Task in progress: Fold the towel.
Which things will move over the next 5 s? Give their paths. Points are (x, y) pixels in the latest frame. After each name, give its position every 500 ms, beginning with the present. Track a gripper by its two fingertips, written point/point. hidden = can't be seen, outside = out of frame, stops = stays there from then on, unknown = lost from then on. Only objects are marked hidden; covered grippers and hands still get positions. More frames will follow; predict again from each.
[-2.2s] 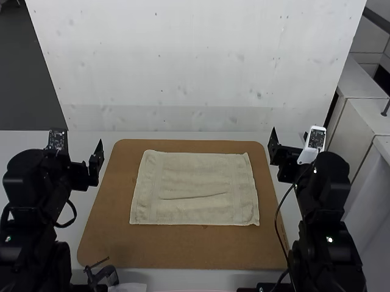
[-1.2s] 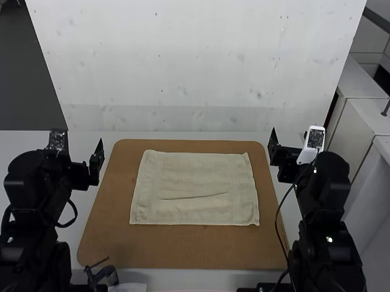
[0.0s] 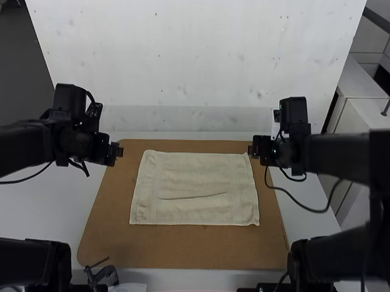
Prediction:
beige towel: (195, 189) (195, 189) (195, 189) (195, 189) (195, 189) (195, 189) (196, 184) (198, 172) (198, 167) (199, 177) (199, 186)
left gripper: (122, 150)/(96, 145) (124, 142)/(97, 139) (125, 142)/(98, 139) (134, 152)/(112, 148) (150, 155)/(133, 151) (151, 157)/(142, 154) (150, 149)/(147, 148) (149, 131)/(146, 131) (145, 134)/(142, 134) (143, 158)/(140, 157) (141, 179)/(138, 178)
right gripper: (249, 152)/(274, 151) (239, 161)/(260, 160) (238, 159)/(254, 159) (241, 158)/(245, 158) (241, 158)/(244, 158) (241, 159)/(244, 159) (241, 154)/(244, 154) (243, 138)/(246, 138) (247, 134)/(250, 134) (250, 151)/(254, 151) (254, 167)/(258, 167)

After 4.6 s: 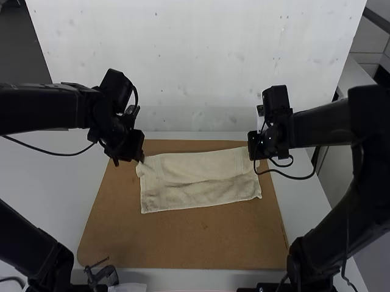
beige towel: (199, 179) (199, 188) (199, 193) (198, 192) (198, 193) (198, 193) (197, 193) (219, 190) (255, 185) (249, 182) (239, 182)
left gripper: (143, 162)/(140, 162) (141, 183)/(138, 182) (140, 196)/(136, 195) (143, 181)/(140, 181) (149, 182)/(135, 176) (146, 173)/(126, 167) (139, 159)/(115, 154) (134, 154)/(110, 149) (132, 155)/(108, 151) (131, 159)/(106, 155) (130, 160)/(105, 156)
right gripper: (251, 155)/(254, 155) (255, 170)/(258, 170) (253, 174)/(256, 174) (252, 179)/(255, 179) (245, 175)/(259, 176) (245, 177)/(258, 178) (249, 184)/(254, 184) (270, 184)/(273, 185) (304, 177)/(308, 177) (264, 163)/(268, 163) (232, 166)/(236, 165)

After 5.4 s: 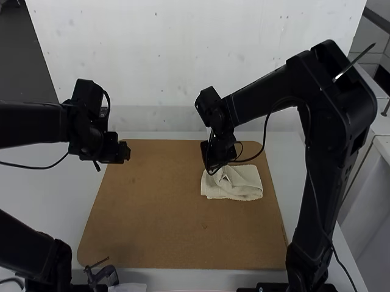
left gripper: (129, 160)/(104, 156) (128, 158)/(103, 155) (128, 156)/(103, 152) (128, 153)/(102, 150) (128, 152)/(102, 149) (127, 150)/(101, 146) (124, 143)/(97, 140) (119, 136)/(90, 133) (110, 128)/(78, 126) (94, 119)/(58, 122) (81, 117)/(44, 122)
right gripper: (211, 171)/(214, 170) (201, 154)/(219, 151) (200, 167)/(212, 164) (198, 180)/(204, 178) (201, 169)/(210, 166) (224, 141)/(240, 139) (256, 130)/(278, 132) (273, 121)/(301, 127) (282, 117)/(315, 125) (279, 120)/(312, 127) (278, 123)/(311, 128)

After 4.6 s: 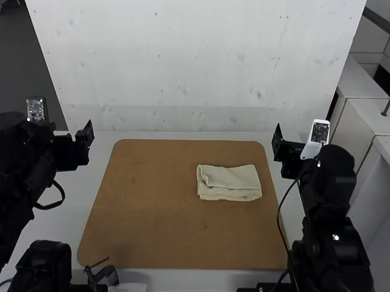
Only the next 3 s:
left gripper: (90, 119)/(53, 123) (79, 116)/(42, 122) (80, 125)/(41, 129) (92, 134)/(55, 131) (103, 142)/(69, 133) (110, 145)/(78, 137) (110, 145)/(78, 137)
right gripper: (278, 123)/(311, 128) (278, 123)/(311, 128) (278, 125)/(311, 131) (275, 132)/(307, 136) (272, 137)/(304, 141) stops

